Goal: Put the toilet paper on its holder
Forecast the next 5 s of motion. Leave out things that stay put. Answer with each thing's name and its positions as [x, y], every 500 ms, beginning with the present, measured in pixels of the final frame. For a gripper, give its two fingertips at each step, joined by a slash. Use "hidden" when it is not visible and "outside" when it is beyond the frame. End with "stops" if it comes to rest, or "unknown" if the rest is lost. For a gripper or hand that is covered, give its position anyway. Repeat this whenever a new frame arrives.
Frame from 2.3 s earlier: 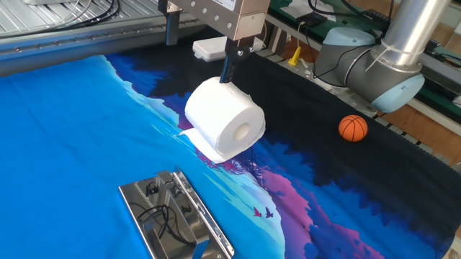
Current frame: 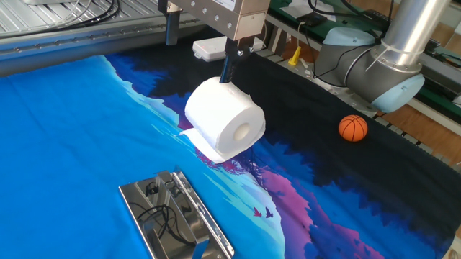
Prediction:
robot gripper: [171, 44]/[225, 81] [171, 44]/[225, 81] [171, 44]/[225, 81] [183, 46]/[227, 83] [196, 48]/[227, 83] [202, 52]/[224, 79] [206, 57]/[216, 70] [201, 58]/[207, 64] [196, 59]/[200, 62] [194, 61]/[198, 63] [194, 65]/[197, 68]

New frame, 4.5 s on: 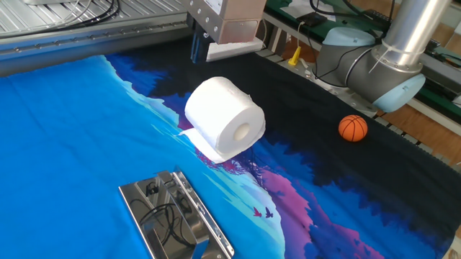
robot gripper: [194, 61]/[198, 63] [194, 65]/[197, 68] [196, 70]/[200, 72] [197, 72]/[201, 75] [197, 76]/[201, 78] [198, 80]/[202, 82] stops

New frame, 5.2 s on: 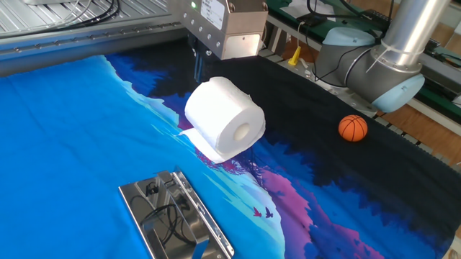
robot gripper: [198, 81]/[202, 83] [197, 80]/[201, 82] [193, 79]/[197, 81] [182, 80]/[186, 82] [173, 79]/[177, 81] [170, 80]/[174, 82] [171, 81]/[174, 83] [171, 82]/[175, 85] [171, 84]/[174, 87] stops

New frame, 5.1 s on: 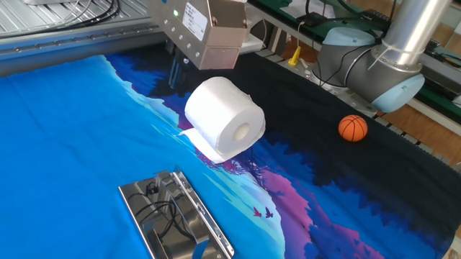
robot gripper: [172, 88]/[176, 90] [179, 87]/[183, 89] [191, 84]/[195, 86] [199, 82]/[203, 85] [202, 81]/[205, 83] [207, 79]/[211, 81] [230, 69]/[233, 72] [233, 73]/[236, 75] [224, 83]/[228, 85] stops

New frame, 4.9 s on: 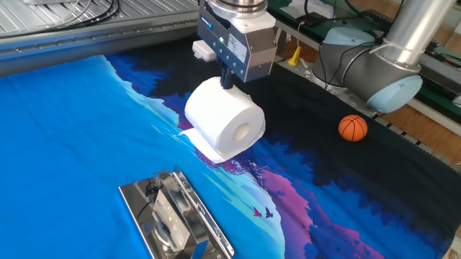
robot gripper: [224, 86]/[228, 89] [224, 84]/[229, 87] [221, 85]/[230, 93] [209, 85]/[229, 102] [190, 85]/[227, 116] [194, 86]/[227, 118] [196, 82]/[227, 116] [197, 82]/[229, 116] [197, 87]/[233, 119] stops

